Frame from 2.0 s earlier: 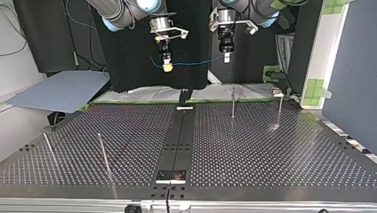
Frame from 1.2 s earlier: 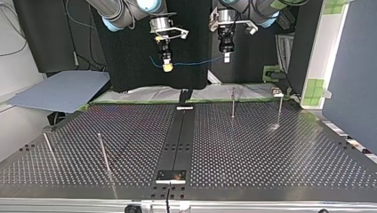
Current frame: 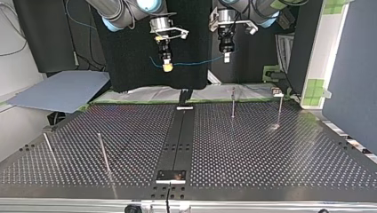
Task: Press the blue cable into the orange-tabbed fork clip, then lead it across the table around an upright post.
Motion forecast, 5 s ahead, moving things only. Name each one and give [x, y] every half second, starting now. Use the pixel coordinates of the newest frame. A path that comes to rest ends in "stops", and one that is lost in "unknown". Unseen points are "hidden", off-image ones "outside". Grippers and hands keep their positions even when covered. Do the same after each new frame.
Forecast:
blue cable: [195, 64] [195, 64] [197, 62] [199, 58] [199, 56] [201, 58] [204, 64] [208, 70] [212, 72] [215, 75] [215, 81]
robot's left gripper: [227, 62] [227, 62] [227, 62] [227, 62] [230, 56] [231, 53] [233, 60] [239, 67] [246, 69] [252, 73] [252, 84]
robot's right gripper: [169, 68] [169, 68] [171, 66] [172, 61] [172, 61] [171, 61] [169, 76] [179, 81] [182, 82] [183, 85] [180, 88]

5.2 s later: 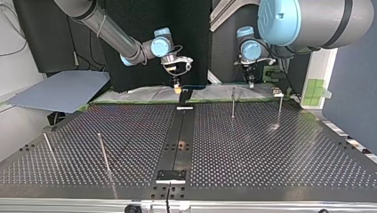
blue cable: [214, 84] [214, 86] [214, 87] [214, 89] [213, 92] [211, 95] [212, 95] [210, 94] [208, 93] [206, 95] [205, 95]
robot's left gripper: [252, 87] [253, 94] [254, 96] [255, 101] [255, 105] [255, 107] [258, 104] [253, 99] [247, 94] [245, 87] [241, 85]
robot's right gripper: [179, 89] [177, 90] [175, 91] [173, 96] [169, 104] [164, 106] stops

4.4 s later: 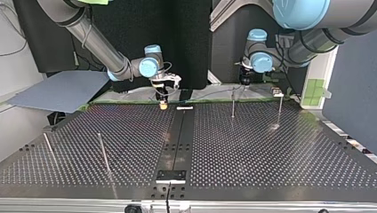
robot's left gripper: [244, 88] [241, 86] [241, 89] [238, 87] [239, 87] [233, 85] [221, 85] [222, 83] [222, 90] [222, 95] [222, 96]

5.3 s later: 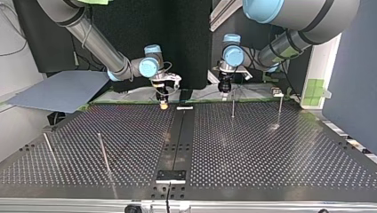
blue cable: [200, 98] [200, 98] [199, 99] [199, 99] [199, 99] [200, 99] [200, 99] [200, 99] [199, 99] [197, 102] [192, 115]
robot's left gripper: [223, 98] [224, 98] [222, 98] [224, 103] [224, 103] [224, 96] [225, 98] [225, 99] [224, 99] [223, 98] [216, 107]
robot's right gripper: [165, 105] [166, 104] [165, 104] [165, 104] [165, 104] [166, 104] [166, 104] [166, 104] [166, 104] [165, 104] [161, 113]

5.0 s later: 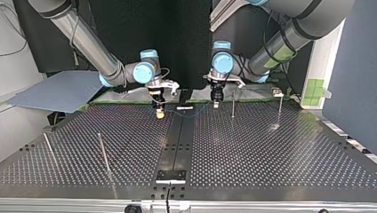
blue cable: [192, 115] [186, 128] [183, 136] [178, 147] [172, 158] [164, 168] [155, 176] [144, 179] [131, 179] [121, 176] [111, 172]
robot's left gripper: [216, 107] [213, 113] [207, 119] [204, 126] [202, 137] [198, 146] [192, 157] [187, 165] [177, 168] [167, 178] [156, 173]
robot's right gripper: [161, 113] [156, 124] [152, 130] [145, 138] [136, 147] [127, 152] [115, 156] [101, 160] [85, 163] [74, 162] [63, 160]

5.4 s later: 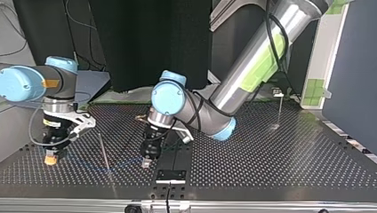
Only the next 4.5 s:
blue cable: [103, 169] [102, 162] [108, 154] [111, 149] [113, 147] [113, 148] [113, 150] [113, 150] [111, 149] [108, 146]
robot's left gripper: [146, 167] [143, 155] [143, 153] [144, 149] [146, 148] [148, 148] [150, 148] [153, 148] stops
robot's right gripper: [55, 157] [59, 150] [74, 138] [83, 130] [85, 126] [91, 121] [96, 114] [98, 106] [98, 102] [100, 94]

